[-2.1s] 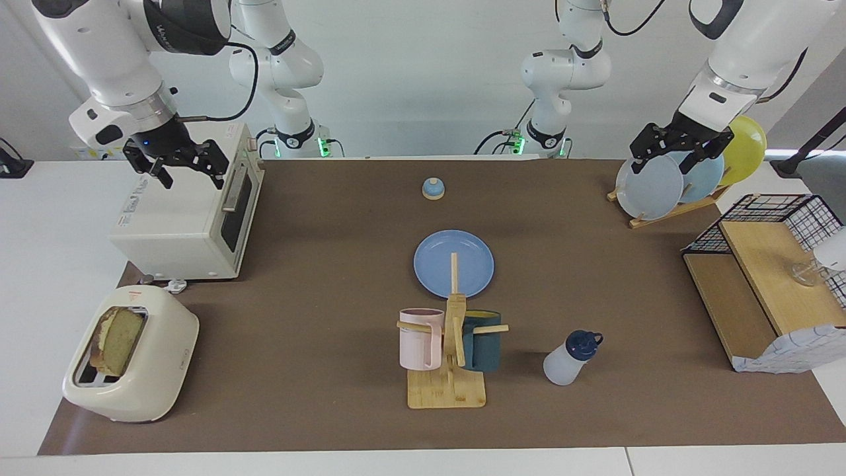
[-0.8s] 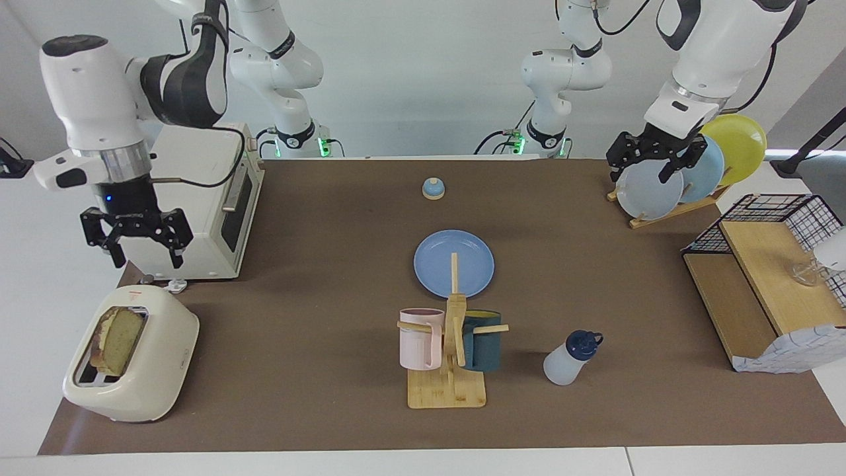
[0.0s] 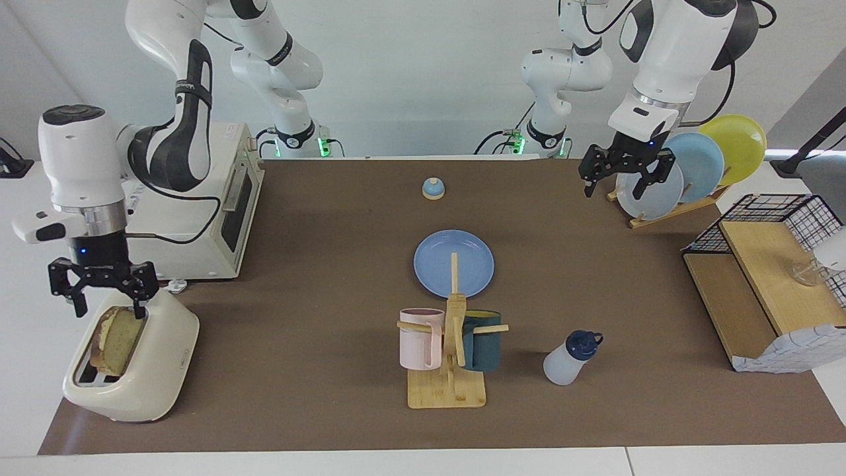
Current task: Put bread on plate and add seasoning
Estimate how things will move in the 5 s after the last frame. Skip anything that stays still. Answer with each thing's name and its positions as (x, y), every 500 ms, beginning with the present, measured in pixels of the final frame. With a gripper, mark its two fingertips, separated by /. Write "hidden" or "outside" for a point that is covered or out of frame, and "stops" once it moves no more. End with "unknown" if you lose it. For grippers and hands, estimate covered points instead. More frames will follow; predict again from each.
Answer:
slice of bread: (116, 342) (115, 344) (123, 326) (250, 262) (372, 233) (445, 235) (463, 244) (460, 251) (460, 252) (456, 253) (448, 255)
robot's left gripper: (592, 194)/(636, 195) (555, 223)/(597, 226) (528, 263)/(566, 269) (531, 296)/(569, 301) (538, 328)/(576, 329) (544, 335)/(583, 334) (541, 345)/(582, 344) (546, 354)/(587, 353) (554, 363)/(595, 360) (562, 370)/(602, 366) (558, 372)/(598, 367)
robot's right gripper: (83, 314)/(139, 316) (91, 325)/(116, 324) (108, 309)/(113, 308) (231, 236)/(236, 235) (374, 213)/(377, 213) (444, 219)/(447, 219) (457, 229)/(460, 229) (453, 234)/(456, 234) (451, 234)/(454, 233) (442, 234)/(450, 232) (426, 232)/(461, 223)

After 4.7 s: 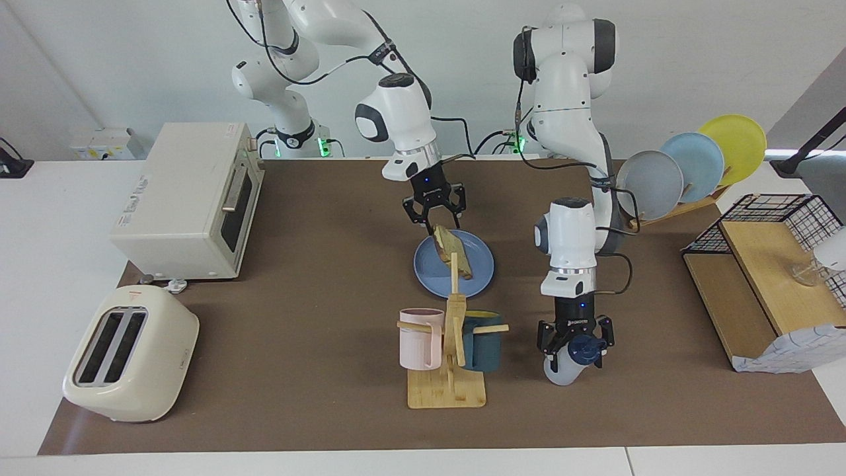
seasoning bottle with blue cap: (571, 360) (570, 360) (571, 361) (574, 364) (579, 354) (583, 332) (577, 297) (568, 240) (538, 199) (526, 183) (522, 176)
robot's left gripper: (558, 371)/(598, 367) (558, 372)/(598, 367) (559, 375)/(590, 371) (565, 379)/(588, 377) (568, 376)/(587, 374) (569, 339)/(590, 340) (555, 275)/(577, 283) (549, 222)/(567, 234) (526, 198)/(537, 213) (520, 184)/(526, 199) (517, 179)/(523, 195)
robot's right gripper: (434, 234)/(457, 228) (418, 234)/(455, 226) (406, 237)/(444, 230) (366, 229)/(406, 228) (284, 200)/(329, 204) (211, 151)/(257, 155) (191, 166)/(237, 171) (186, 165)/(232, 169) (186, 160)/(232, 164) (183, 159)/(229, 163) (176, 160)/(222, 164)

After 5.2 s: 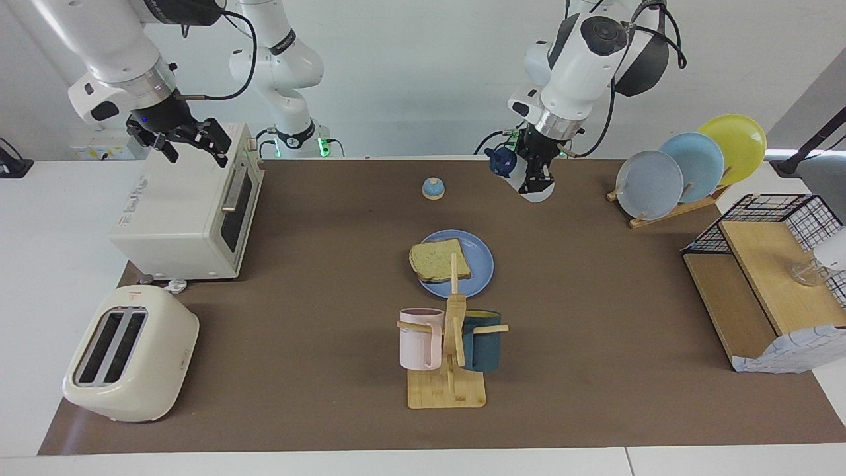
robot's right gripper: (177, 160)/(223, 164) (177, 160)/(223, 164) (177, 160)/(223, 164) (262, 154)/(307, 144) (375, 133)/(415, 113) (458, 136)/(486, 121) (469, 155)/(491, 143) (479, 148)/(496, 138) (478, 150)/(494, 142) (480, 150)/(490, 145) (482, 150)/(485, 148)

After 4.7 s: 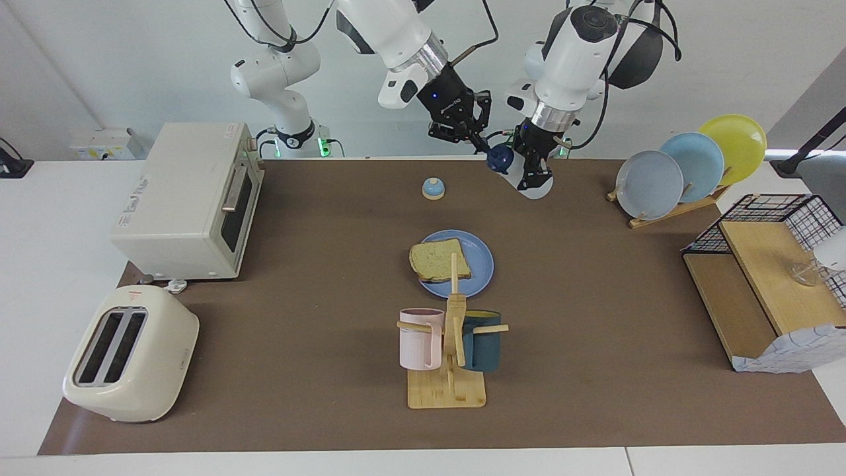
seasoning bottle with blue cap: (518, 171) (518, 172) (517, 172) (521, 177) (525, 189) (521, 198) (516, 203) (501, 215) (507, 232) (511, 235) (517, 228)
robot's left gripper: (516, 175)/(523, 190) (516, 175)/(522, 190) (515, 174)/(521, 189) (520, 178)/(526, 192) (525, 193)/(533, 207) (529, 205)/(536, 217) (522, 208)/(527, 219) (507, 224)/(511, 235) (518, 234)/(522, 245) (523, 237)/(526, 248) (529, 228)/(532, 238)
robot's right gripper: (482, 149)/(486, 148) (479, 151)/(481, 150) (461, 158)/(474, 152) (357, 183)/(398, 174) (253, 171)/(298, 170) (201, 142)/(245, 146) (199, 160)/(244, 165) (190, 161)/(235, 166) (184, 162)/(229, 167) (174, 164)/(219, 167) (173, 166)/(220, 166)

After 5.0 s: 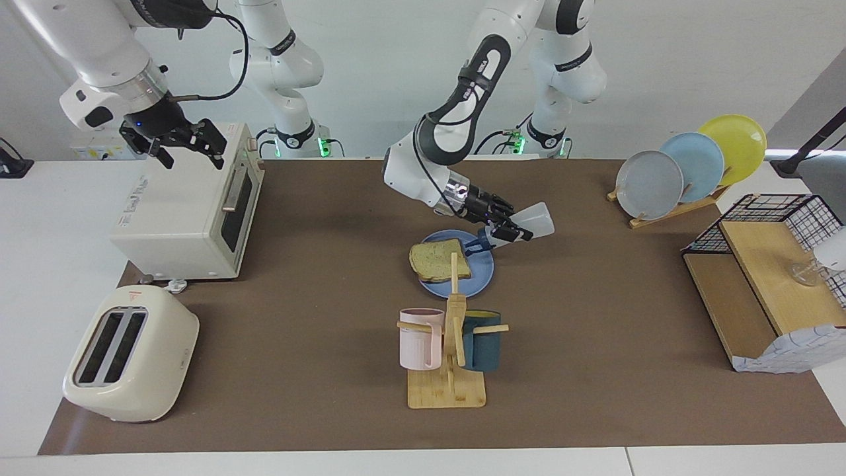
seasoning bottle with blue cap: (517, 227) (511, 237) (522, 245) (512, 233) (503, 224) (528, 240) (526, 245) (504, 242) (520, 248) (542, 249) (559, 247)
robot's left gripper: (529, 228)/(532, 239) (517, 238)/(518, 249) (541, 245)/(544, 255) (528, 236)/(528, 246) (513, 223)/(512, 233) (556, 247)/(558, 257) (544, 249)/(545, 259) (515, 241)/(513, 251) (543, 251)/(544, 262) (554, 250)/(558, 261) (575, 247)/(583, 257)

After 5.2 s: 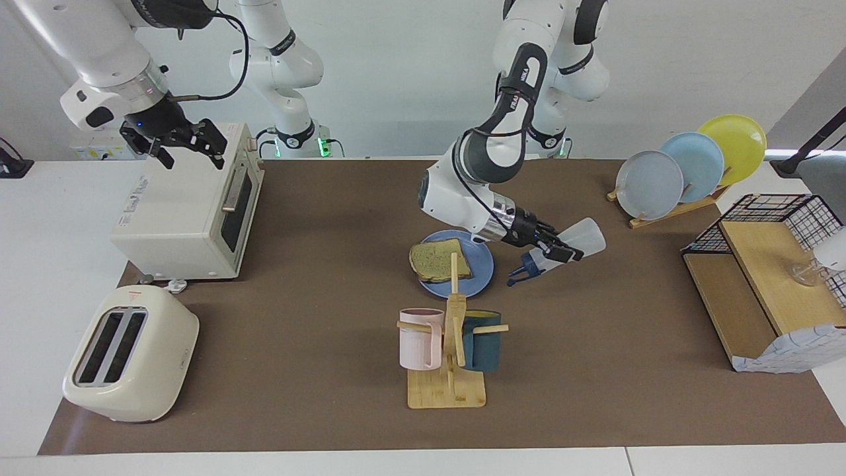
seasoning bottle with blue cap: (566, 247) (606, 248) (602, 253) (602, 265) (609, 283) (611, 300) (594, 328) (575, 346) (573, 354) (569, 357) (567, 357)
robot's left gripper: (591, 253)/(603, 263) (609, 246)/(626, 255) (599, 253)/(618, 260) (594, 267)/(616, 273) (594, 286)/(616, 291) (598, 311)/(620, 312) (583, 342)/(604, 342) (566, 361)/(586, 361) (564, 370)/(584, 370) (559, 372)/(579, 372) (558, 372)/(576, 372)

